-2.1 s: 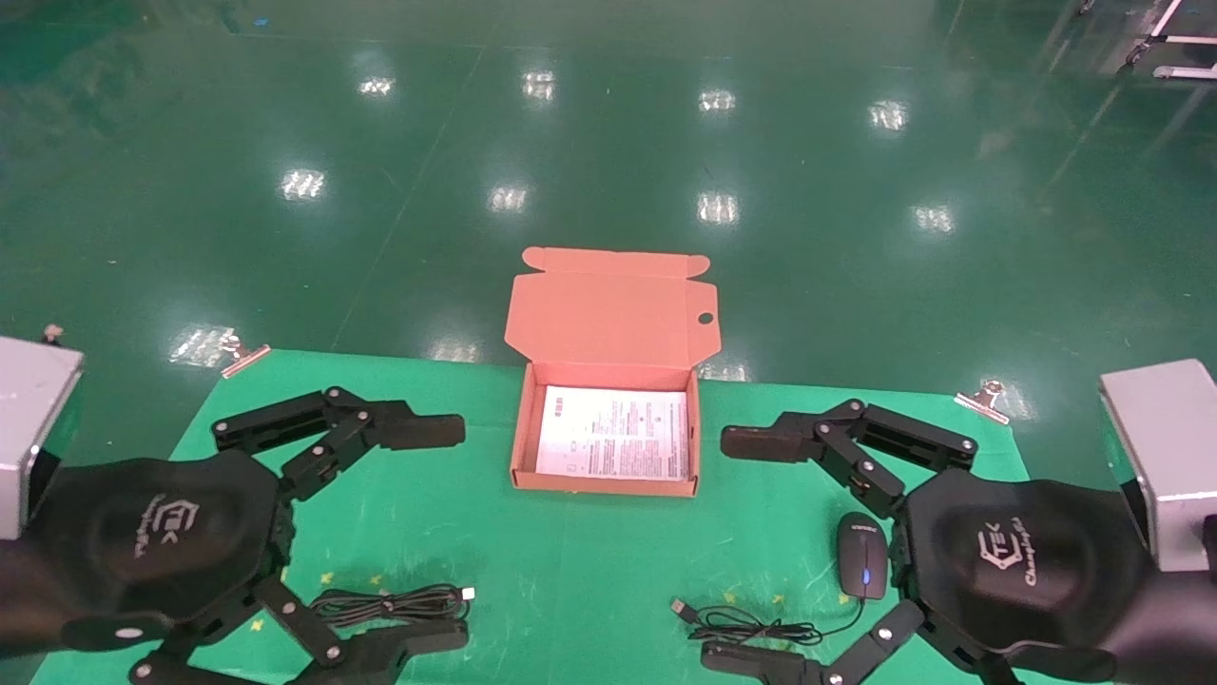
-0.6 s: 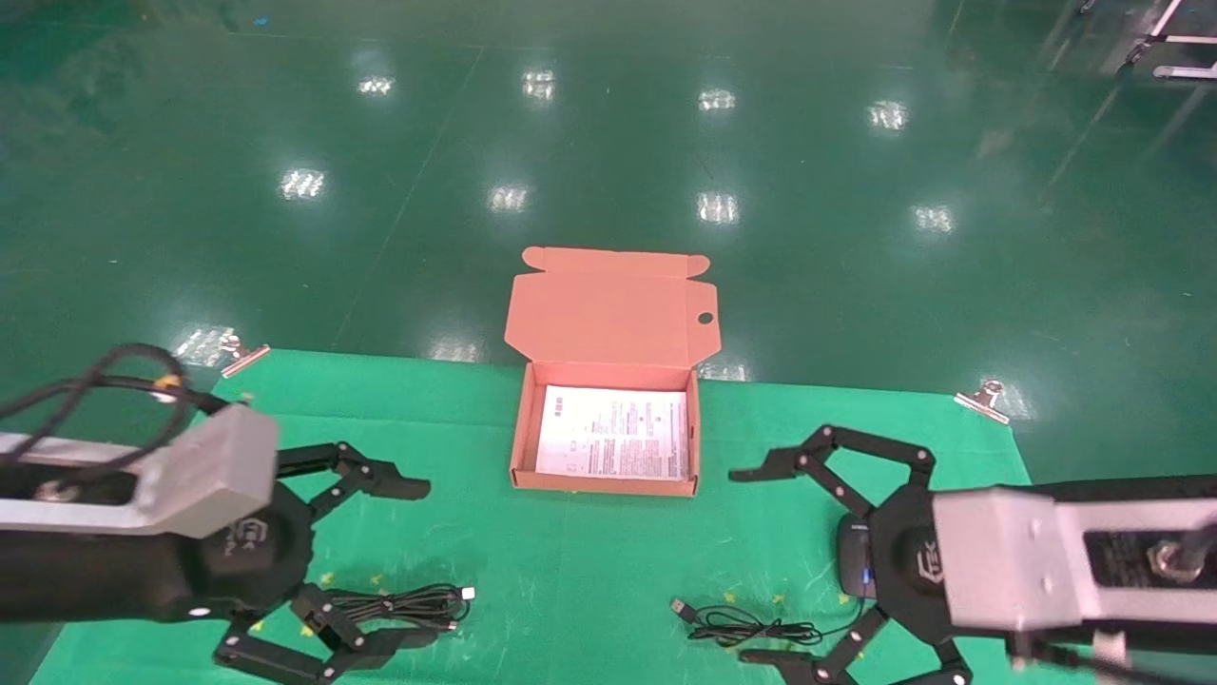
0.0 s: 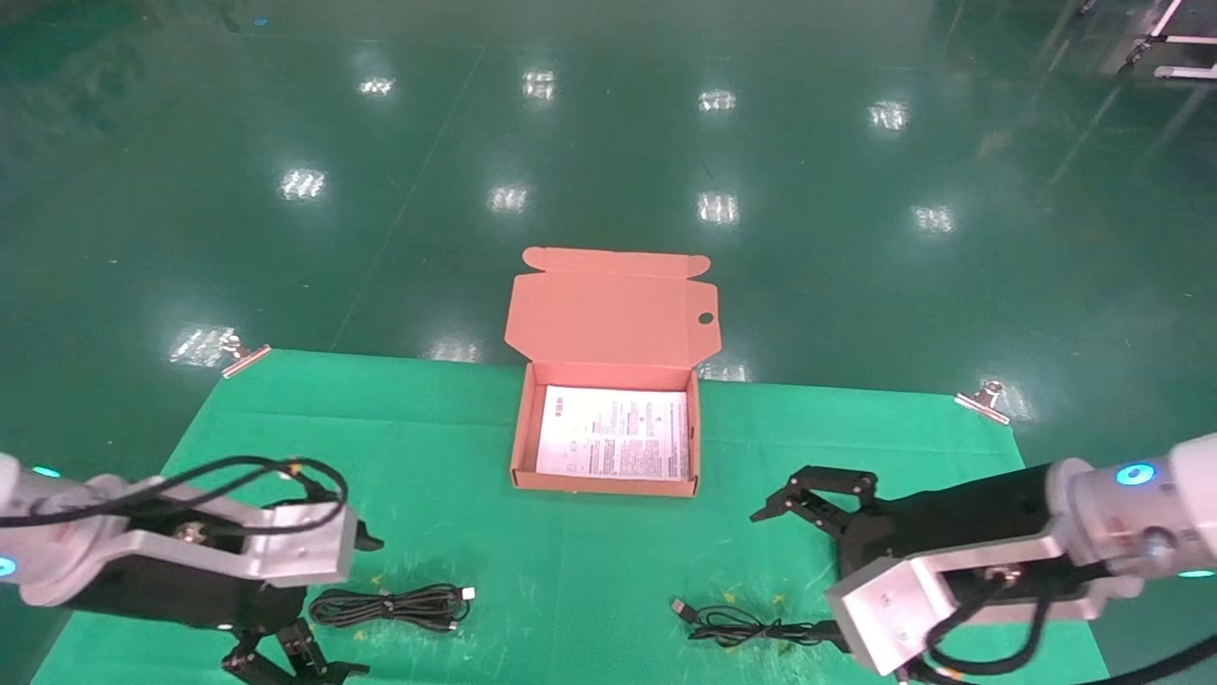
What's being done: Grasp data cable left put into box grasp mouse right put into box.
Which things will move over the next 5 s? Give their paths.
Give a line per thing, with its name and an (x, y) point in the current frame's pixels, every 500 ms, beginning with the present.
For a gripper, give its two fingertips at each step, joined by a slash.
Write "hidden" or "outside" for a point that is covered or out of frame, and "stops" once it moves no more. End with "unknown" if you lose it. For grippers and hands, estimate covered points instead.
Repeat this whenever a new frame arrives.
black coiled data cable: (392, 607) (392, 607) (392, 607) (392, 607) (392, 607) (392, 605) (393, 601) (393, 597) (394, 475) (407, 314) (440, 212)
black wired mouse: hidden hidden (861, 556) (861, 556) (861, 556) (861, 556) (861, 556) (861, 556) (829, 464) (759, 344) (665, 273)
robot's left gripper: (354, 670)/(373, 571) (348, 653)/(372, 567) (369, 656)/(383, 576) (382, 649)/(385, 575) (379, 645)/(378, 573) (380, 642)/(379, 576) (384, 632)/(383, 588) (385, 618)/(385, 601) (378, 485)/(378, 475) (404, 288)/(405, 278) (427, 225)/(426, 214)
robot's right gripper: (812, 630)/(766, 540) (829, 648)/(782, 571) (823, 678)/(784, 598) (803, 683)/(774, 605) (790, 679)/(765, 601) (787, 674)/(765, 605) (780, 662)/(765, 617) (774, 645)/(769, 630) (792, 443)/(792, 437) (714, 197)/(716, 191) (644, 134)/(645, 127)

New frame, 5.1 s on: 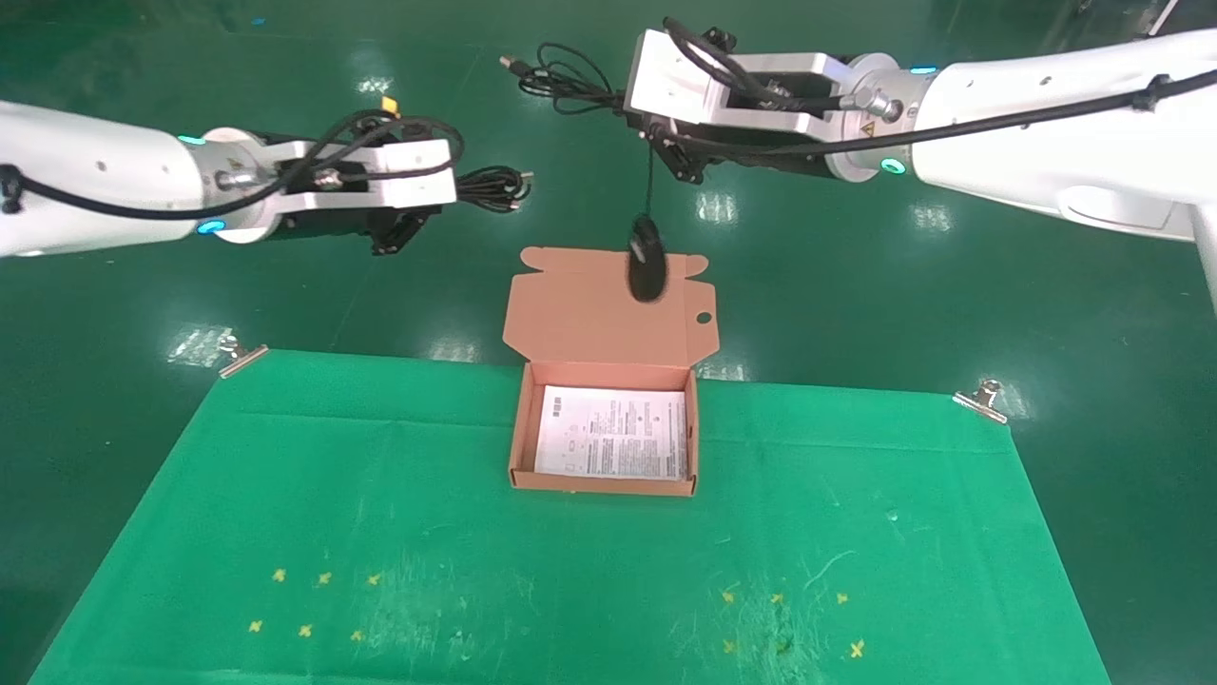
black coiled data cable: (447, 192) (435, 226) (422, 259) (390, 289) (359, 318) (327, 348) (327, 348) (386, 364) (498, 382) (569, 393) (594, 394)
black wired mouse: (646, 259) (624, 280) (601, 301) (597, 353) (593, 405) (590, 457) stops
robot's left gripper: (430, 218)/(429, 207) (428, 226)/(427, 215) (403, 275)/(402, 264) (356, 324)/(355, 313) (313, 361)/(312, 351) (307, 366)/(306, 356) (310, 369)/(309, 359) (379, 383)/(379, 373) (499, 384)/(499, 375) (562, 396)/(562, 387) (584, 392)/(585, 384)
robot's right gripper: (636, 127)/(637, 120) (611, 129)/(612, 121) (585, 207)/(586, 201) (562, 278)/(563, 272) (540, 350)/(541, 344) (584, 400)/(585, 395) (609, 418)/(610, 413) (642, 399)/(647, 381) (746, 370)/(760, 324) (817, 371)/(841, 302) (831, 367)/(859, 292)

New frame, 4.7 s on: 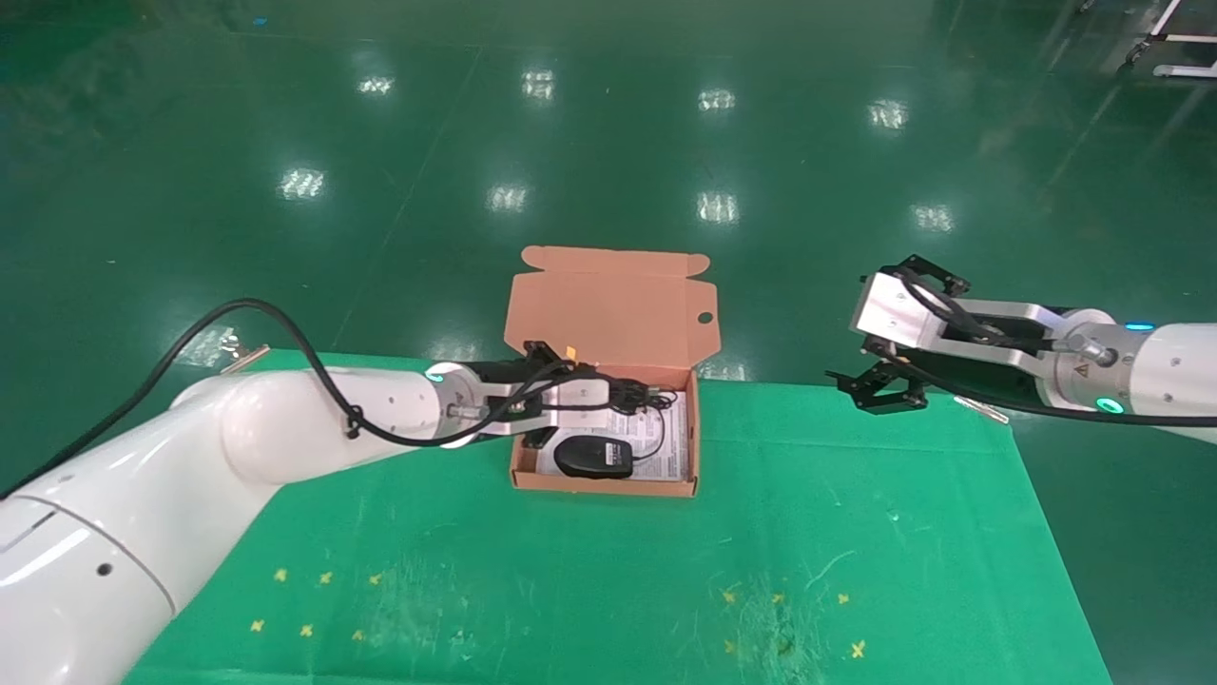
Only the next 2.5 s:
robot's left gripper: (574, 397)/(574, 388) (585, 391)/(586, 381) (576, 387)/(577, 369) (553, 328)/(549, 287) (559, 380)/(541, 315) (564, 428)/(534, 352)
robot's right gripper: (828, 369)/(854, 296) (832, 367)/(859, 292) (834, 331)/(864, 253) (851, 260)/(886, 174) (802, 337)/(837, 257) (743, 427)/(776, 344)

